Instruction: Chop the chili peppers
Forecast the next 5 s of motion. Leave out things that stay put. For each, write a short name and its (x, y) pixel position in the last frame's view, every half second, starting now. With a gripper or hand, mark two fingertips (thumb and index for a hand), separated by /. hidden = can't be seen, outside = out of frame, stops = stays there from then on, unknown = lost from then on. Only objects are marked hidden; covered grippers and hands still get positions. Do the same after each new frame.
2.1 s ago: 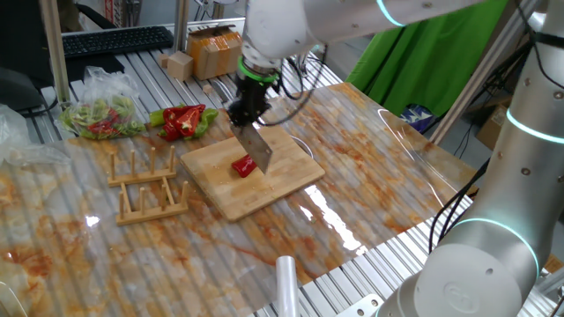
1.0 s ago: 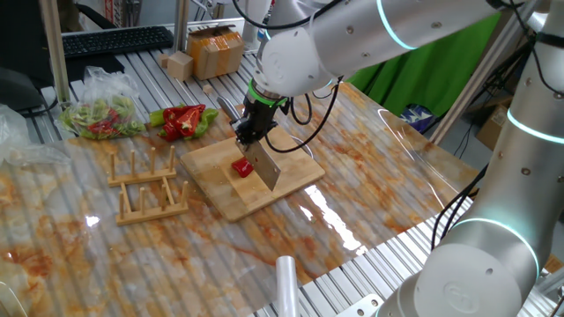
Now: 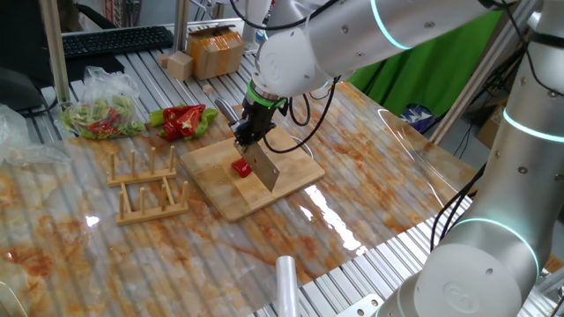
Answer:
steel cleaver: (251, 155) (249, 161) (245, 160) (247, 155) (247, 161) (241, 164) stops
gripper: (241, 151)/(242, 151) (238, 156)/(238, 156) (236, 154)/(236, 154) (237, 149)/(237, 149) (236, 158)/(237, 158) stops

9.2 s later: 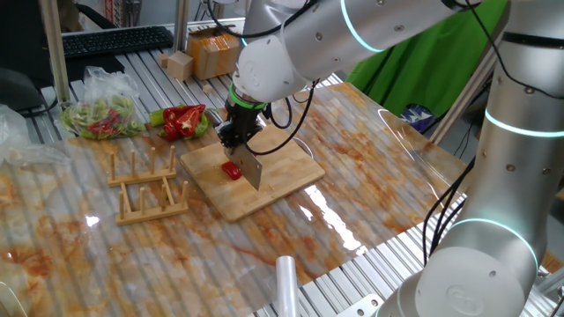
wooden cutting board: (252, 170) (254, 169) (255, 167) (257, 166) (258, 165) (260, 164) (261, 162) (262, 161) (264, 160) stops
gripper: (229, 153)/(230, 152) (230, 150)/(231, 150) (232, 149)/(232, 149) (223, 159)/(224, 159) (223, 157)/(224, 157) (225, 152)/(226, 152) (229, 145)/(229, 144) (236, 135)/(236, 135) (242, 129)/(242, 129) (247, 125)/(247, 125) (248, 124)/(249, 123)

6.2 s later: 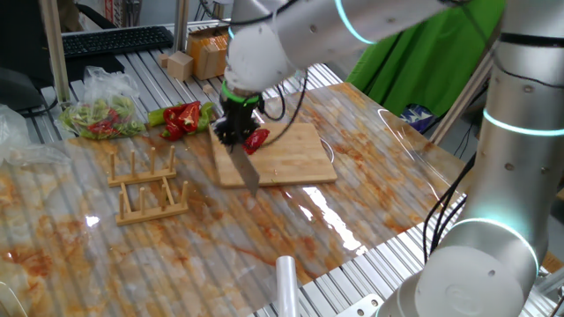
steel cleaver: (240, 158) (241, 159) (243, 159) (251, 152) (256, 148) (260, 148) (269, 149) (272, 151) (274, 153) (276, 154) (279, 156)
tapered red chili pepper: (251, 142) (251, 142) (251, 142) (251, 142) (251, 142) (251, 142) (251, 142) (250, 142) (247, 144) (243, 146) (240, 148)
pile of red peppers: (181, 120) (181, 120) (181, 120) (181, 120) (181, 119) (180, 114) (172, 111) stops
green chili pepper: (161, 116) (161, 116) (161, 116) (161, 116) (161, 116) (158, 114) (152, 108) stops
human hand: outside outside outside (144, 34)/(140, 48) (171, 71)/(169, 89) (196, 108)/(195, 127) (211, 112)/(208, 126) (227, 116)/(224, 132) (232, 120)/(228, 134) (235, 124)/(230, 136) (238, 129)/(232, 138)
gripper: (229, 150)/(230, 150) (225, 158)/(225, 158) (230, 149)/(230, 149) (243, 143)/(244, 143) (245, 142)/(245, 141) (245, 142)/(246, 142) (253, 141)/(254, 141) (254, 142)/(255, 142) (259, 144)/(259, 143) stops

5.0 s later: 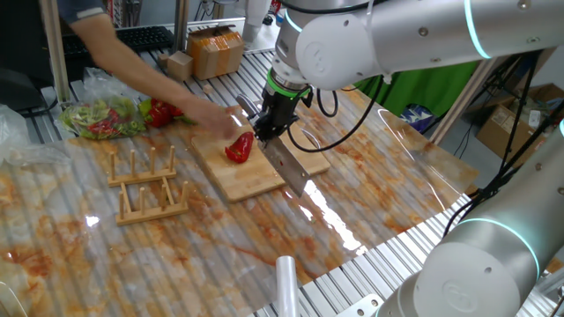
steel cleaver: (279, 156) (281, 157) (284, 159) (285, 158) (283, 153) (281, 149) (276, 148) (270, 147) (266, 147) (262, 146) (261, 146)
human hand: (238, 129)/(232, 138) (229, 103)/(223, 115) (220, 77)/(214, 91) (214, 62)/(209, 77) outside outside outside outside outside outside outside
gripper: (261, 146)/(261, 146) (263, 146)/(264, 145) (266, 147)/(266, 147) (269, 150)/(269, 150) (265, 147)/(265, 147) (262, 141)/(263, 141) (260, 140)/(261, 140) (257, 141)/(257, 140) (250, 139)/(251, 139) stops

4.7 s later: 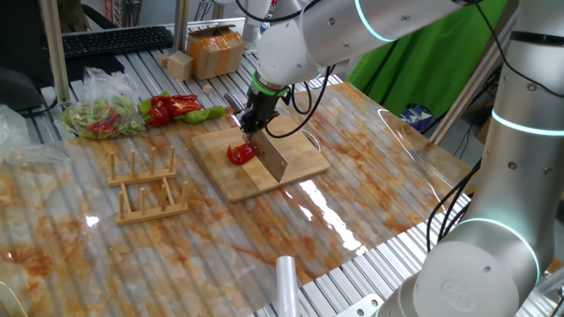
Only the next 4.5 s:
steel cleaver: (261, 145) (261, 147) (261, 147) (258, 144) (251, 151) (249, 153) stops
gripper: (246, 137)/(247, 137) (246, 138)/(247, 138) (246, 138)/(246, 138) (244, 135)/(245, 135) (236, 143)/(237, 143) (235, 145)/(235, 145) stops

